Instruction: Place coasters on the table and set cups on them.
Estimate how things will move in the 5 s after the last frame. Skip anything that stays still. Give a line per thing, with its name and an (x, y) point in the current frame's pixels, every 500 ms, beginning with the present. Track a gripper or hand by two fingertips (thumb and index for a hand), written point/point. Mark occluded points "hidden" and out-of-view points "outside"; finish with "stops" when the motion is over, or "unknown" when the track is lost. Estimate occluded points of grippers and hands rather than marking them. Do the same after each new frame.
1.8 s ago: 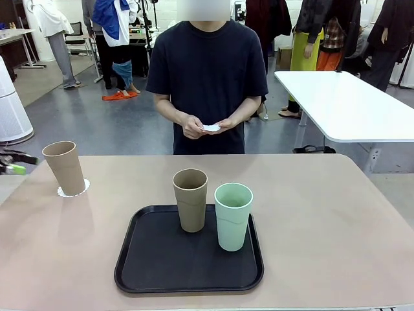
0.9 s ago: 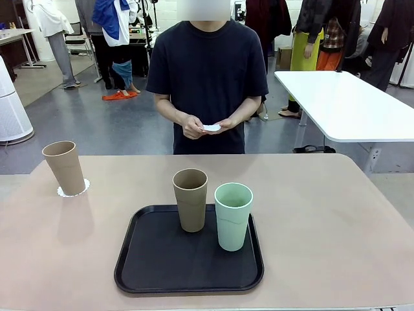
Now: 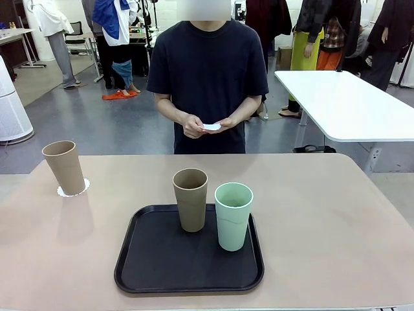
hand on the left: (204, 127)/(207, 132) (204, 127)/(207, 132) (204, 127)/(207, 132) (204, 127)/(207, 132) (204, 127)/(207, 132) (204, 128)/(206, 133) (203, 128)/(206, 133) (202, 128)/(206, 133) (202, 126)/(204, 132) (201, 124)/(203, 129) (198, 122)/(199, 127)
robot's left gripper: outside outside outside outside (2, 165)/outside (19, 170)/outside (37, 170)/(19, 175) (8, 132)/(23, 156) outside outside outside

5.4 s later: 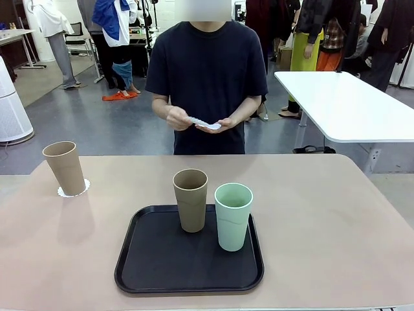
white paper coaster: (199, 121) (196, 179) stops
white paper coaster: (211, 126) (211, 124) (207, 126) (202, 130) (195, 132) (197, 131) (205, 130) (212, 128) stops
hand on the left: (190, 119)/(192, 123) (185, 172)/(182, 178) (189, 154)/(187, 163) (189, 122)/(192, 136) (188, 130)/(186, 135) (190, 130)/(188, 135) (198, 129)/(196, 133) (205, 126)/(202, 131) stops
hand on the right: (218, 122)/(197, 127) (218, 121)/(197, 125) (214, 123)/(194, 127) (209, 126)/(190, 131) (203, 127)/(188, 135) (204, 127)/(190, 135) (212, 126)/(197, 134) (219, 124)/(204, 132) stops
robot's left gripper: outside outside outside outside outside outside outside (112, 129)/(100, 111) (128, 190)/(124, 168) (129, 191)/(125, 169) (136, 200)/(141, 177)

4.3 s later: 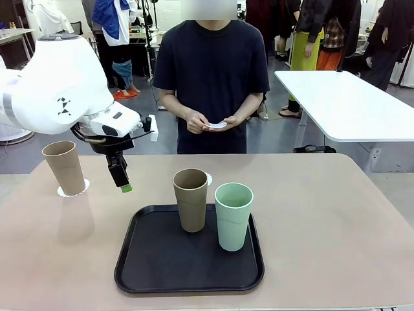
robot's left gripper: (128, 189)/(124, 168) (136, 195)/(136, 174) (128, 199)/(140, 170) (137, 188)/(147, 159) (161, 183)/(163, 158) (161, 185)/(165, 160) (160, 185)/(164, 160) (160, 203)/(164, 180) (165, 207)/(169, 188) (172, 210)/(176, 190) (174, 215)/(180, 195)

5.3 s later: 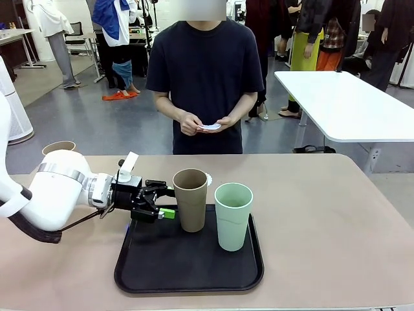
brown cup: (191, 200) (191, 200) (191, 200) (191, 200) (191, 200) (192, 199) (191, 190) (181, 148) (174, 116) (178, 121) (187, 131)
robot's left gripper: (175, 214)/(180, 194) (179, 214)/(184, 194) (183, 216)/(189, 196) (187, 219)/(193, 198) (194, 220)/(200, 199) (205, 213)/(206, 211) (197, 216)/(202, 198) (186, 161)/(190, 146) (183, 134)/(187, 121) (182, 135)/(186, 122) (196, 148)/(197, 137)

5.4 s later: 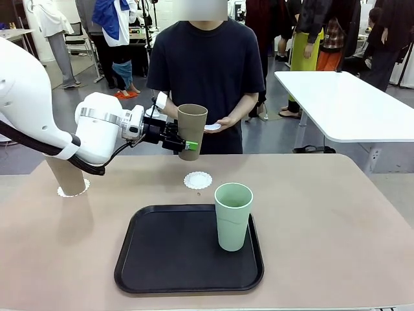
brown cup: (191, 132) (197, 132) (197, 133) (197, 135) (198, 142) (201, 148) (202, 154) (200, 154) (199, 156) stops
robot's left gripper: (199, 147)/(198, 136) (205, 148)/(207, 138) (205, 149)/(207, 138) (204, 149)/(207, 138) (204, 160)/(208, 148) (207, 163)/(211, 151) (208, 169)/(211, 157) (206, 169)/(209, 158) (203, 171)/(206, 160) (206, 172)/(209, 162) (207, 172)/(210, 162)

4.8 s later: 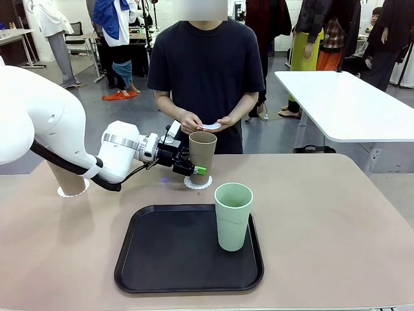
robot's left gripper: (207, 172)/(210, 161) (207, 173)/(210, 162) (205, 173)/(208, 161) (204, 173)/(208, 161) (203, 173)/(207, 161) (198, 176)/(203, 162) (189, 179)/(194, 165) (184, 180)/(188, 166) (163, 179)/(167, 165) (116, 184)/(122, 167) (83, 168)/(84, 144)

